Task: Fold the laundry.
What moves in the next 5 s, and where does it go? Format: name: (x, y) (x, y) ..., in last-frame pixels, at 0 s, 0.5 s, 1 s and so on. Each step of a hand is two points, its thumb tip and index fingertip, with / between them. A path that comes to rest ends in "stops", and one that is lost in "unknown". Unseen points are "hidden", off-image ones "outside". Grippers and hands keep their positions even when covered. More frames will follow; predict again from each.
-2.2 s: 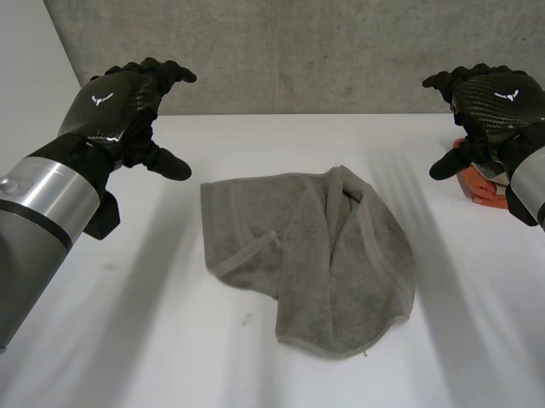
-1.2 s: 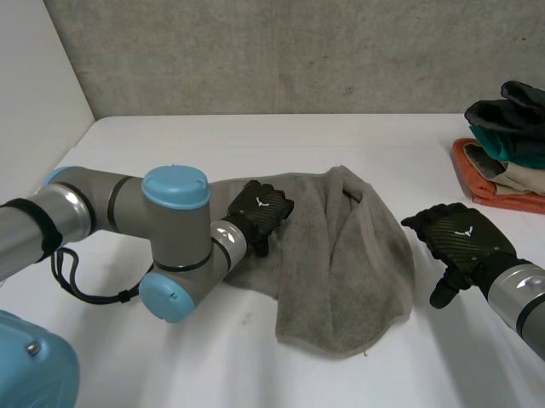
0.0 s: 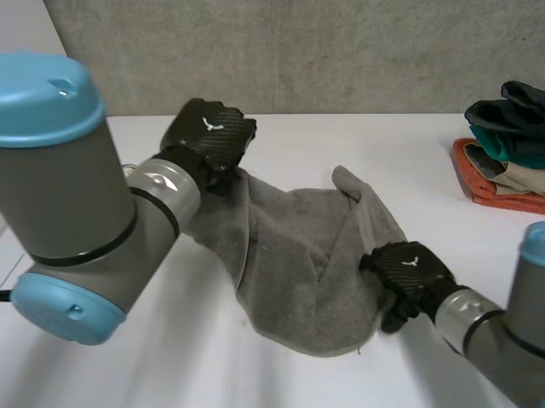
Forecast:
grey towel: (305, 257) (290, 211) (290, 155) (299, 160) (302, 194) (300, 200) (298, 204) (290, 201) (291, 202) (278, 196) (335, 198)
left robot hand: (232, 180)/(250, 140) (136, 140)/(140, 121) (129, 34)/(136, 19) (143, 159)/(146, 142) (142, 164)/(146, 147) (128, 166)/(132, 150) (111, 167)/(115, 150) (127, 140)/(131, 123) (129, 145)/(133, 127) (120, 141)/(123, 125) (105, 176)/(111, 159)
right robot hand: (387, 328)/(362, 265) (464, 173)/(443, 140) (451, 76)/(439, 41) (409, 223)/(386, 197) (425, 250)/(414, 212) (447, 263)/(431, 213) (470, 270)/(442, 210) (398, 280)/(392, 226) (389, 265)/(387, 220) (416, 218)/(411, 202) (522, 151)/(509, 132)

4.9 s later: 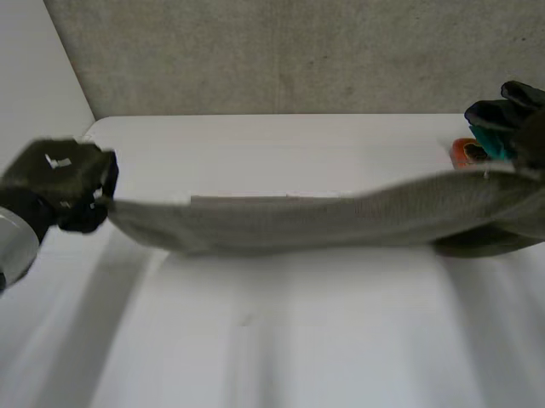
grey towel: (341, 218) (313, 121) (277, 115) (293, 164) (306, 204) (314, 230) (322, 257) (328, 253) (319, 287) (322, 260) (319, 253)
left robot hand: (102, 212)/(109, 195) (115, 30)/(118, 14) (115, 134)/(118, 117) (114, 176)/(118, 158) (123, 219)/(131, 191) (149, 267)/(165, 213) (174, 314)/(199, 235) (179, 310)/(191, 274) (106, 365)/(129, 327) (162, 236)/(169, 213) (176, 212)/(189, 156)
right robot hand: (530, 180)/(518, 161) (489, 32)/(473, 14) (416, 157)/(403, 136) (446, 213)/(434, 194) (464, 247)/(450, 229) (463, 248)/(445, 228) (462, 250)/(440, 226) (460, 259)/(439, 239) (530, 319)/(513, 300) (461, 217)/(441, 195) (456, 218)/(428, 156)

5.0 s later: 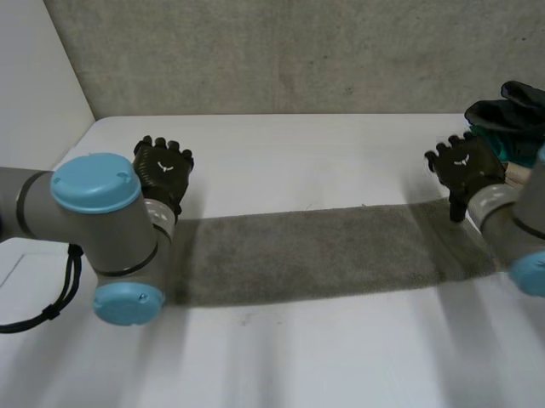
grey towel: (319, 253) (321, 253) (344, 263) (300, 265) (302, 269) (290, 265) (287, 275) (284, 281) (279, 278) (274, 274) (300, 200)
left robot hand: (176, 212)/(189, 156) (167, 244)/(181, 170) (150, 239)/(162, 154) (147, 240)/(160, 150) (205, 245)/(226, 156) (186, 247)/(206, 151) (226, 290)/(239, 206) (258, 318)/(267, 241) (258, 281)/(280, 198) (257, 243)/(293, 155) (259, 226)/(295, 134)
right robot hand: (456, 218)/(428, 156) (495, 252)/(474, 219) (455, 211)/(428, 176) (215, 308)/(201, 293) (390, 303)/(369, 269) (247, 306)/(228, 284) (293, 307)/(267, 261) (327, 309)/(296, 244) (313, 310)/(283, 251) (298, 311)/(270, 257) (317, 208)/(297, 173)

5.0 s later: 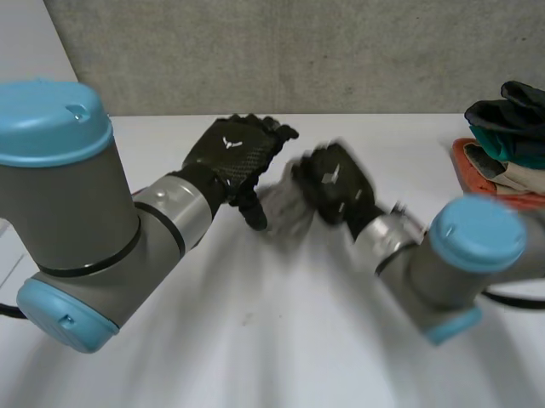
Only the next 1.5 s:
grey towel: (300, 200) (513, 4) (519, 42) (525, 80)
left robot hand: (259, 226)/(295, 134) (284, 201)/(328, 98) (298, 203)/(347, 92) (311, 204)/(365, 86)

